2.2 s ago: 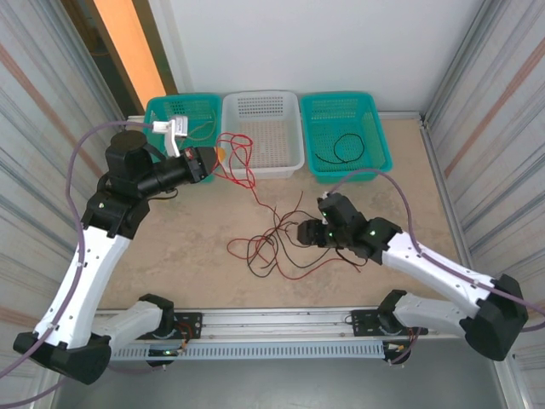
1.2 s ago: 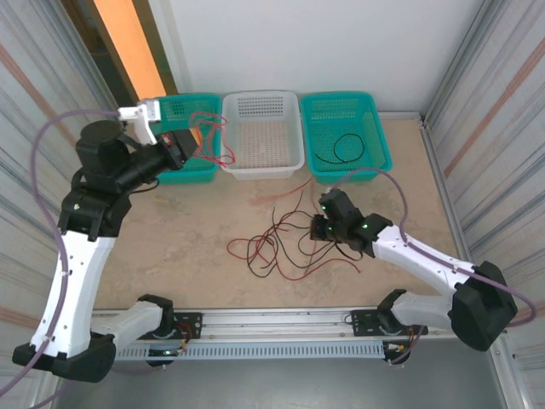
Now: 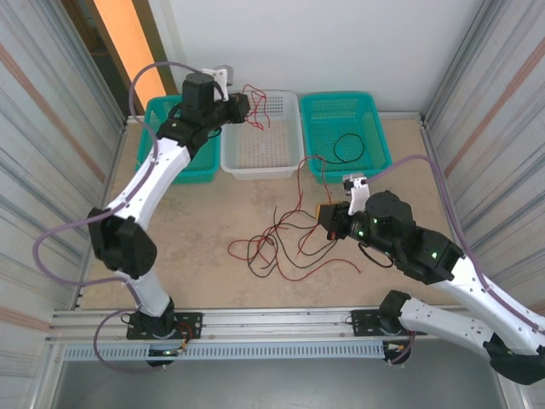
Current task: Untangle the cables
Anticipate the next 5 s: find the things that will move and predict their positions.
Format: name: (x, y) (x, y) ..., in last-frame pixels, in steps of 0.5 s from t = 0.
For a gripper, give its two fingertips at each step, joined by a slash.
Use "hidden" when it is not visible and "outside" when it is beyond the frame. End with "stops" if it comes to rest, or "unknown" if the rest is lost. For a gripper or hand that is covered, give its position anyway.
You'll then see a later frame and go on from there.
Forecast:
kinked red cable: (255, 108) (266, 133) (277, 158) stops
red cable: (313, 197) (298, 167) (284, 136) (260, 132) (267, 138) stops
robot's left gripper: (246, 101)/(248, 101) (238, 116)/(260, 115) (204, 179)/(223, 178) (215, 212)/(232, 211) (220, 209)/(237, 208) (234, 207)/(249, 206) (235, 206)/(250, 205) (235, 207)/(250, 206) (237, 208)/(252, 208) (238, 208)/(254, 208) (244, 211)/(259, 211)
robot's right gripper: (317, 206)/(318, 206) (316, 196)/(317, 196) (288, 139)/(289, 139) (265, 111)/(276, 113) (278, 159)/(297, 161) (305, 233)/(321, 235) (302, 234)/(311, 236) (306, 232)/(307, 232) (298, 225)/(311, 229) (303, 223)/(304, 223) (310, 212)/(326, 215)

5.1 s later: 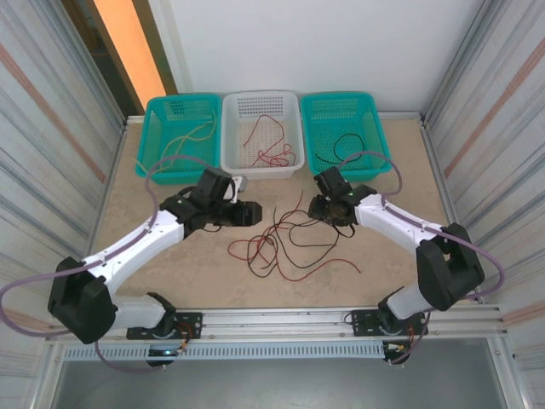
black cable: (311, 230) (312, 236) (305, 214) (309, 170) (332, 142) (339, 150) (338, 153) (336, 156) stops
black cable: (303, 237) (303, 237) (303, 237) (303, 237) (303, 237) (303, 237) (303, 237) (303, 237) (303, 233) (298, 225) (280, 217)
robot's left gripper: (246, 215)/(261, 216) (251, 220)/(266, 221) (253, 222)/(268, 223) (266, 233)/(280, 234) (262, 226)/(276, 227) (245, 221)/(260, 223) (253, 217)/(265, 218) (271, 204)/(281, 205) (275, 211)/(278, 211) (279, 180)/(280, 181) (268, 167)/(268, 167)
robot's right gripper: (314, 212)/(329, 215) (312, 220)/(315, 221) (301, 200)/(302, 200) (334, 156)/(334, 156) (360, 100)/(361, 100) (356, 112)/(369, 121) (324, 201)/(339, 203) (324, 224)/(339, 227) (320, 222)/(336, 224) (309, 208)/(328, 208) (275, 205)/(294, 197)

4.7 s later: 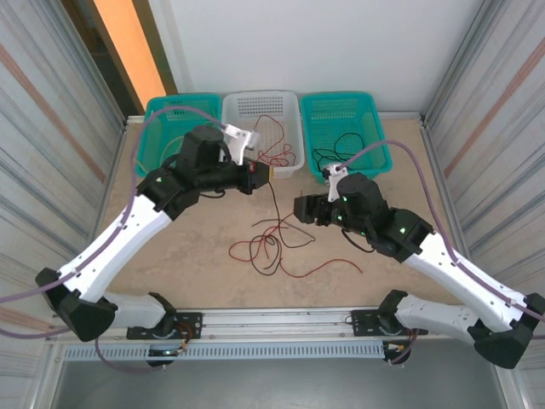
red cable: (305, 258) (305, 258) (305, 258) (305, 258) (305, 258) (305, 258) (301, 252) (290, 237) (280, 222) (282, 219) (287, 219)
black cable: (285, 221) (277, 214) (292, 193) (345, 108) (349, 131) (345, 150) stops
looped black cable: (266, 255) (266, 255) (266, 255) (266, 255) (266, 255) (266, 255) (267, 245) (269, 222) (270, 198) (274, 185) (278, 175)
robot's left gripper: (272, 172)/(273, 172) (263, 159)/(263, 159) (241, 162)/(254, 162) (241, 208)/(253, 206) (253, 229)/(267, 229) (262, 234)/(271, 235) (273, 237)/(274, 238) (271, 195)/(272, 195) (261, 183)/(262, 183) (263, 184)/(263, 184) (258, 202)/(270, 204)
robot's right gripper: (296, 201)/(316, 198) (269, 211)/(279, 206) (286, 180)/(287, 179) (344, 88)/(345, 88) (345, 107)/(360, 113) (324, 154)/(341, 158) (323, 184)/(342, 186) (297, 198)/(316, 197) (276, 202)/(292, 195) (281, 190)/(282, 189) (290, 176)/(290, 176)

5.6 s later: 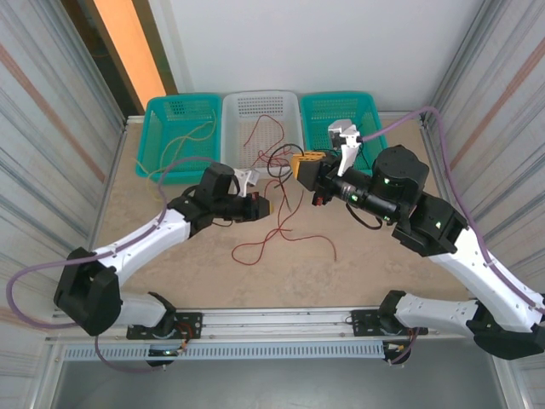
red cable: (294, 219) (292, 241) (289, 239) (281, 191) (260, 123) (253, 114) (255, 127) stops
red cable: (267, 235) (267, 235) (267, 235) (267, 235) (267, 235) (267, 235) (267, 235) (267, 235) (267, 235) (270, 235) (275, 199)
looped black cable: (284, 163) (308, 135) (356, 88) (347, 148) stops
robot's left gripper: (273, 210)/(273, 210) (271, 225)/(272, 224) (266, 230)/(267, 230) (273, 178)/(273, 178) (246, 87)/(247, 86) (245, 84)/(256, 80) (229, 136)/(250, 132) (234, 231)/(248, 233) (262, 248)/(269, 251) (264, 250)/(265, 250) (272, 198)/(273, 199)
robot's right gripper: (294, 159)/(294, 158) (327, 115)/(328, 115) (369, 76)/(369, 76) (348, 130)/(364, 136) (332, 170)/(351, 171) (333, 204)/(351, 205) (320, 207)/(339, 208) (294, 221)/(310, 223) (303, 213)/(319, 217) (309, 209)/(324, 214) (307, 207)/(324, 211)

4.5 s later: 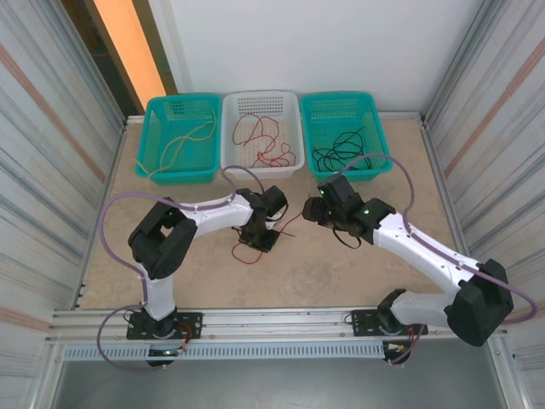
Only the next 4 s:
red cable: (270, 235) (275, 199) (255, 122) (253, 106) (259, 154) stops
robot's left gripper: (264, 250)/(265, 250) (272, 197)/(273, 197) (254, 93)/(255, 94) (246, 69)/(246, 69) (242, 119)/(259, 117) (196, 156)/(221, 156) (171, 209)/(202, 211) (167, 196)/(198, 199) (172, 196)/(200, 200)
robot's right gripper: (309, 209)/(325, 214) (307, 207)/(324, 211) (311, 202)/(328, 206) (319, 206)/(337, 210) (321, 207)/(340, 211) (332, 198)/(354, 201) (352, 190)/(385, 198) (406, 210)/(434, 230) (371, 198)/(401, 205)

